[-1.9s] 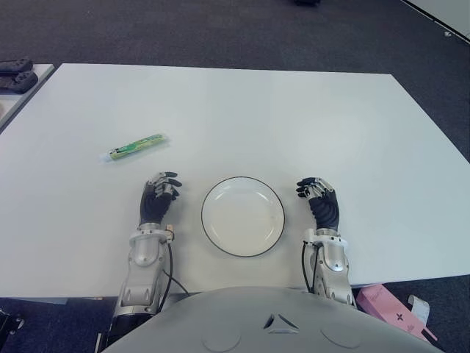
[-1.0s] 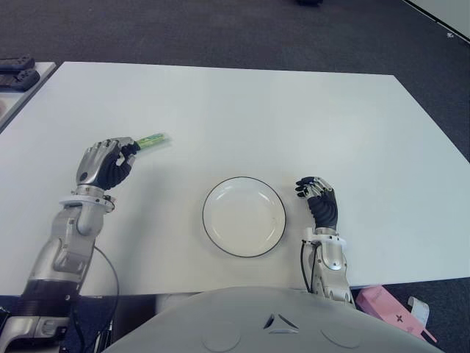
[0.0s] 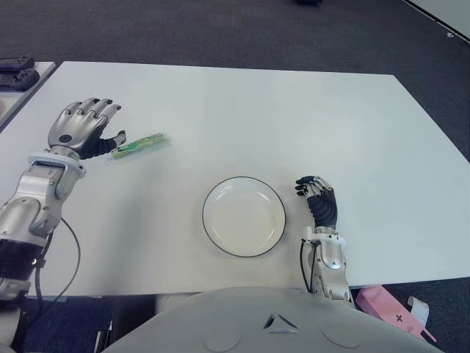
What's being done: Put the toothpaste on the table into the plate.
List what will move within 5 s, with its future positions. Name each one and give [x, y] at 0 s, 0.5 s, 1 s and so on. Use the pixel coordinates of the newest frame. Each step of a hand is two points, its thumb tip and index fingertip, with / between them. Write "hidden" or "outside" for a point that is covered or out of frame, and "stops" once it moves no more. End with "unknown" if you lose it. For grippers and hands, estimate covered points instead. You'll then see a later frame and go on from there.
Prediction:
green toothpaste tube: [136, 146] [136, 146] [136, 146] [136, 146] [138, 145] [142, 143] [141, 143] [143, 145] [148, 148] [152, 149] [154, 149]
left robot hand: [123, 132]/[120, 107] [135, 138]/[133, 118] [142, 145]/[144, 126] [149, 152]/[155, 133] [155, 153]/[163, 133] [160, 150]/[167, 131] [159, 148]/[165, 130] [160, 148]/[164, 131] [167, 149]/[171, 131] [173, 148]/[177, 128] [172, 144]/[175, 122]

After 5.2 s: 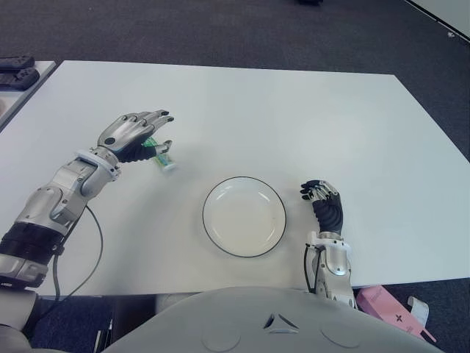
green toothpaste tube: [154, 149] [154, 149] [154, 149] [151, 151] [146, 154] [144, 156] [144, 157] [145, 157] [145, 155] [145, 153] [142, 158]
left robot hand: [171, 141]/[173, 119] [162, 137]/[164, 118] [156, 154]/[162, 135] [150, 161]/[158, 142] [142, 163]/[155, 147] [136, 164]/[153, 149] [133, 165]/[152, 151] [136, 165]/[153, 150] [142, 160]/[155, 148] [149, 153]/[155, 147] [150, 152]/[155, 147]

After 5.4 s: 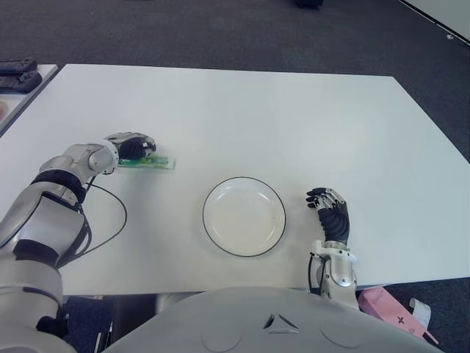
green toothpaste tube: [140, 162] [138, 164] [136, 168] [136, 167] [136, 167] [136, 167] [136, 167] [136, 167] [136, 167] [132, 170] [128, 174]
left robot hand: [151, 152]/[156, 148] [151, 150]/[155, 147] [154, 151]/[156, 146] [155, 153]/[156, 146] [157, 151]/[158, 140] [153, 147]/[156, 135] [146, 141]/[152, 128] [147, 153]/[154, 142] [144, 170]/[154, 157] [145, 182]/[156, 166] [151, 181]/[161, 164]

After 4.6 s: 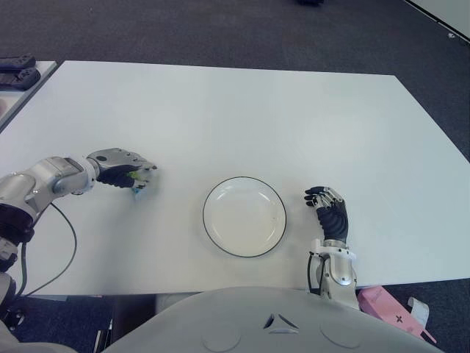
green toothpaste tube: [130, 171] [127, 175] [125, 177] [124, 177] [122, 179] stops
left robot hand: [145, 185]/[156, 168] [153, 180]/[162, 163] [160, 176]/[166, 158] [161, 173]/[164, 154] [153, 165]/[149, 141] [148, 135]/[126, 105] [150, 138]/[122, 103] [138, 157]/[115, 122] [119, 177]/[108, 147] [109, 182]/[108, 152] [104, 189]/[108, 159]

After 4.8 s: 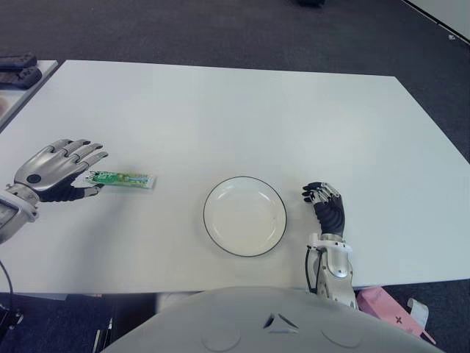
green toothpaste tube: [120, 179] [120, 179] [120, 179] [120, 179] [121, 179] [121, 178] [121, 177] [120, 177] [119, 175] [119, 171] [118, 168]
left robot hand: [104, 185]/[108, 154] [107, 194]/[111, 164] [119, 197]/[128, 168] [128, 192]/[139, 166] [135, 187]/[145, 163] [135, 186]/[147, 166] [135, 185]/[147, 167] [136, 179]/[147, 162] [137, 175]/[145, 162] stops

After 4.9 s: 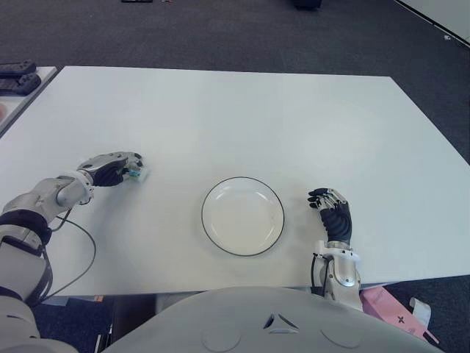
left robot hand: [139, 174]/[142, 164] [131, 171]/[142, 163] [127, 171]/[140, 163] [123, 169]/[132, 156] [118, 167]/[124, 149] [114, 168]/[119, 147] [111, 173]/[117, 153] [113, 175]/[119, 155] [117, 176]/[123, 156] [122, 176]/[128, 155] [129, 173]/[134, 152]

